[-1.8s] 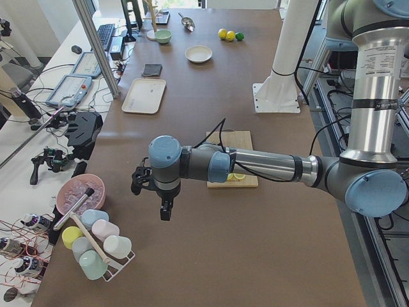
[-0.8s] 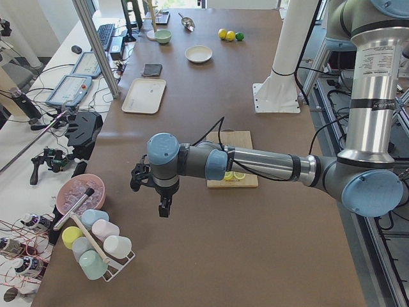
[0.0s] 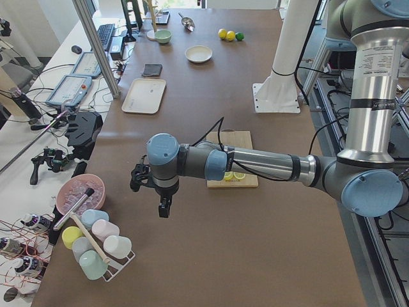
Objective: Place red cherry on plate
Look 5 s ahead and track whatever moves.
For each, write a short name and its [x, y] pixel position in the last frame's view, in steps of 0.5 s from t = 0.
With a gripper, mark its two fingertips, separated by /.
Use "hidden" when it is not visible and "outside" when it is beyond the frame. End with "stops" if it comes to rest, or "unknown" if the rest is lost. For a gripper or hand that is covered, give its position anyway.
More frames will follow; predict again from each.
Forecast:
robot's left gripper: [167, 214]/[171, 191] [166, 214]/[171, 191] [166, 214]/[171, 191] [166, 212]/[171, 190] [165, 207]/[170, 185] [162, 199]/[170, 178] [158, 193]/[167, 173] [155, 197]/[164, 177] [154, 196]/[163, 176] [152, 194]/[162, 174] [149, 191]/[159, 171]
robot's right gripper: [200, 7]/[200, 3] [199, 7]/[200, 3] [199, 7]/[200, 3] [199, 7]/[200, 3] [198, 8]/[199, 4] [193, 12]/[192, 8] [191, 21]/[189, 17] [195, 36]/[191, 32] [197, 47]/[193, 42] [197, 50]/[194, 46] [196, 51]/[195, 50]

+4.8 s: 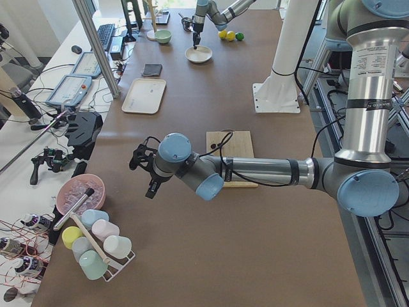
cream round plate: [198, 54] [193, 51] [187, 49] [183, 69] [188, 79] [194, 89] [196, 91] stops
robot's left gripper: [150, 192]/[160, 172] [149, 190]/[159, 170] [150, 188]/[160, 168] [150, 190]/[160, 170] [151, 191]/[160, 171] [151, 192]/[160, 172] [150, 191]/[160, 171] [150, 185]/[159, 165] [163, 155]/[167, 137] [186, 144]/[187, 129] [206, 142]/[205, 128]
robot's right gripper: [196, 51]/[195, 49] [194, 49]/[194, 49] [187, 44]/[187, 44] [182, 64]/[182, 64] [190, 84]/[190, 84] [195, 86]/[195, 85] [196, 83]/[196, 83] [194, 80]/[195, 76] [187, 62]/[189, 59] [182, 52]/[184, 49] [181, 52]/[183, 48]

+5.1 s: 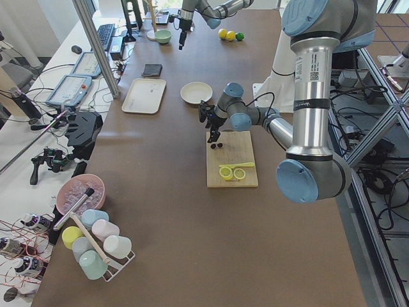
pair of dark red cherries: [217, 146] [217, 146] [217, 146] [216, 145] [216, 144] [209, 133] [197, 113] [186, 97] [189, 96] [193, 96] [196, 95]
robot's left gripper: [208, 143]/[207, 129] [213, 147]/[211, 134] [213, 150]/[211, 139] [212, 150]/[211, 142] [211, 146]/[211, 144] [206, 139]/[206, 138] [190, 120]/[190, 119] [181, 94]/[181, 93] [190, 85]/[189, 84] [193, 92]/[192, 91] [194, 98]/[192, 90]

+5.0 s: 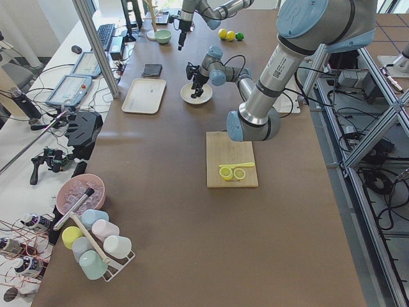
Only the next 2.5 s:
robot's left gripper: [194, 98]/[193, 91] [175, 99]/[175, 88] [138, 118]/[144, 105] [131, 160]/[139, 145] [137, 197]/[144, 176] [141, 203]/[147, 181]
robot's right gripper: [180, 52]/[182, 48] [178, 45]/[181, 41] [180, 27]/[180, 20] [192, 10]/[191, 4] [198, 9]/[198, 3] [198, 9]/[198, 3]

